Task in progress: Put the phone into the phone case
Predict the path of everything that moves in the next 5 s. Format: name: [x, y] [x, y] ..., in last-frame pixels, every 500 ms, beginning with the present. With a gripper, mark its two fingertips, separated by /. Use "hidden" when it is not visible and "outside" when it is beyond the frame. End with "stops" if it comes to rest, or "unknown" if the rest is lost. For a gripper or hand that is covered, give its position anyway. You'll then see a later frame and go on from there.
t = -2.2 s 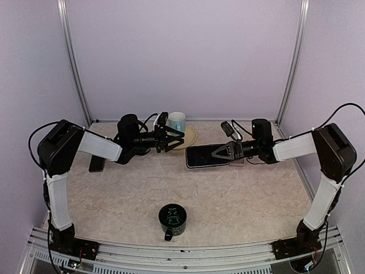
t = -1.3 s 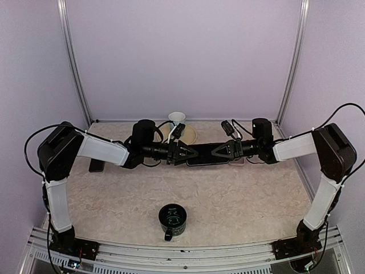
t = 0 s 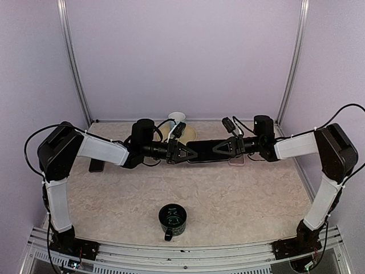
black phone in dark case: [208, 151] [205, 154] [197, 142] [195, 141] [191, 142] [177, 145] [160, 140] [146, 148] [132, 156] [146, 149] [167, 138]
robot's left gripper: [196, 157]/[197, 156] [193, 158]/[193, 157] [185, 146]/[185, 146] [185, 147]/[185, 146] [182, 148]/[182, 147] [168, 151]/[168, 150] [153, 147]/[153, 146] [141, 154]/[142, 153] [131, 162]/[132, 160] [140, 162]/[141, 161] [163, 147]/[164, 145]
robot's right gripper: [214, 150]/[213, 150] [214, 146]/[213, 149] [215, 149]/[214, 152] [214, 146]/[214, 147] [214, 146]/[214, 147] [220, 142]/[218, 145] [220, 142]/[219, 146] [221, 140]/[220, 147] [221, 140]/[220, 147] [220, 142]/[220, 149] [203, 144]/[204, 155]

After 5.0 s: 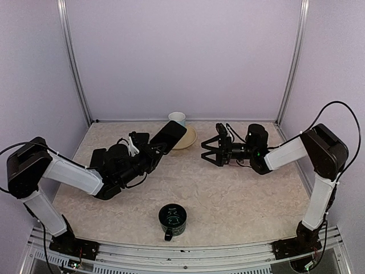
black phone in dark case: [168, 138] [183, 138] [189, 139] [192, 140] [195, 141] stops
robot's left gripper: [165, 146]/[165, 145] [179, 147]/[180, 146] [185, 149]/[186, 148] [186, 152]/[187, 147] [186, 153]/[187, 145] [194, 148]/[194, 144] [195, 154]/[195, 153] [189, 147]/[190, 146] [194, 149]/[194, 148] [193, 146]/[193, 146] [185, 144]/[187, 139]
robot's right gripper: [203, 144]/[203, 156] [200, 138]/[198, 148] [198, 136]/[197, 142] [197, 137]/[196, 139] [200, 137]/[200, 138] [204, 139]/[204, 140] [205, 141]/[203, 144] [205, 139]/[204, 144] [201, 138]/[200, 141] [200, 139]/[200, 140] [200, 141]/[200, 142]

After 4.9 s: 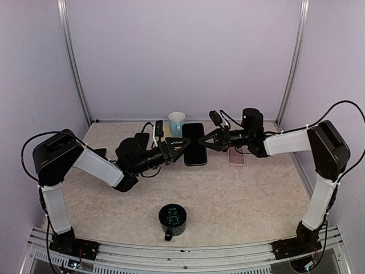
black phone in dark case: [194, 144] [208, 133] [212, 138] [216, 139] [216, 140] [216, 141] stops
robot's left gripper: [188, 145]/[189, 140] [164, 141]/[169, 134] [150, 141]/[160, 133] [147, 146]/[159, 139] [147, 147]/[159, 139] [147, 150]/[159, 141] [147, 150]/[159, 142] [146, 151]/[158, 143] [129, 143]/[145, 133] [98, 145]/[116, 135] [94, 145]/[112, 139]
robot's right gripper: [200, 142]/[200, 142] [213, 131]/[213, 132] [217, 136]/[217, 136] [220, 136]/[221, 137] [220, 138]/[221, 139] [219, 138]/[221, 141] [219, 136]/[223, 141] [223, 130]/[227, 135] [228, 131]/[240, 138] [232, 135]/[243, 142] [233, 131]/[244, 138]

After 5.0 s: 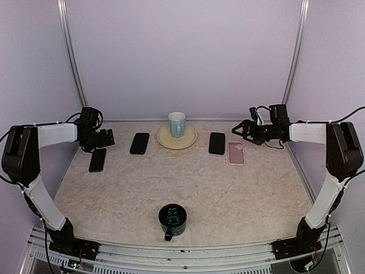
black phone: [98, 160] [98, 160] [98, 160] [98, 160] [98, 160] [98, 160] [104, 161] [119, 162] [141, 162] [165, 160] [178, 161]
robot's left gripper: [94, 146]/[113, 141] [90, 158]/[109, 155] [88, 158]/[106, 155] [89, 158]/[106, 155] [90, 158]/[106, 156] [93, 157]/[106, 155] [97, 157]/[110, 156] [114, 157]/[128, 157] [138, 156]/[151, 158] [164, 151]/[177, 156] [178, 153]/[190, 161]
robot's right gripper: [233, 131]/[244, 137] [233, 132]/[243, 139] [233, 131]/[244, 138] [234, 131]/[244, 137] [234, 131]/[244, 137] [234, 131]/[244, 137] [233, 131]/[244, 138] [230, 132]/[240, 138] [215, 135]/[222, 140] [199, 142]/[206, 147] [195, 143]/[201, 148]

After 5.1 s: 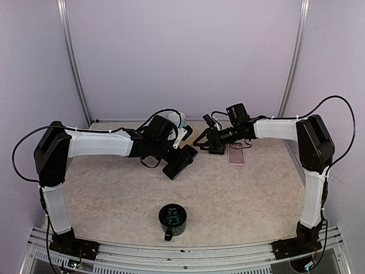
black phone: [180, 162] [182, 163] [183, 164] [184, 164] [192, 157] [203, 143] [208, 132] [209, 127] [209, 129] stops
robot's left gripper: [179, 153]/[191, 162] [182, 153]/[194, 163] [182, 154]/[194, 165] [182, 154]/[194, 165] [176, 138]/[194, 151] [174, 130]/[191, 133] [183, 129]/[193, 126] [195, 138]/[201, 133] [200, 134]/[204, 129] [202, 135]/[204, 131] [203, 135]/[203, 134]
robot's right gripper: [194, 144]/[201, 149] [190, 151]/[196, 155] [190, 156]/[191, 157] [190, 156]/[190, 156] [201, 152]/[201, 153] [213, 135]/[213, 136] [221, 124]/[221, 124] [224, 120]/[223, 120] [222, 125]/[222, 125] stops

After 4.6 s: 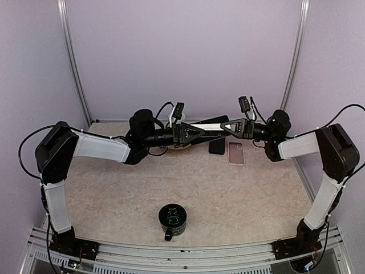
black phone: [209, 130] [208, 130] [203, 137] [196, 137] [187, 137] [183, 141] [182, 142] [181, 143] [181, 143] stops
robot's left gripper: [203, 135]/[204, 132] [203, 135]/[203, 134] [200, 143]/[200, 142] [191, 140]/[191, 140] [181, 139]/[181, 139] [176, 144]/[177, 144] [175, 146]/[176, 146] [175, 146]/[176, 146] [175, 145]/[176, 145] [176, 147]/[177, 147] [177, 148]/[178, 148]
robot's right gripper: [221, 126]/[221, 126] [221, 126]/[220, 126] [220, 126]/[218, 128] [218, 116]/[224, 113] [220, 126]/[231, 119] [232, 136]/[242, 130] [232, 144]/[241, 139] [235, 142]/[243, 138] [234, 143]/[241, 140] [234, 145]/[239, 142] [235, 148]/[237, 147]

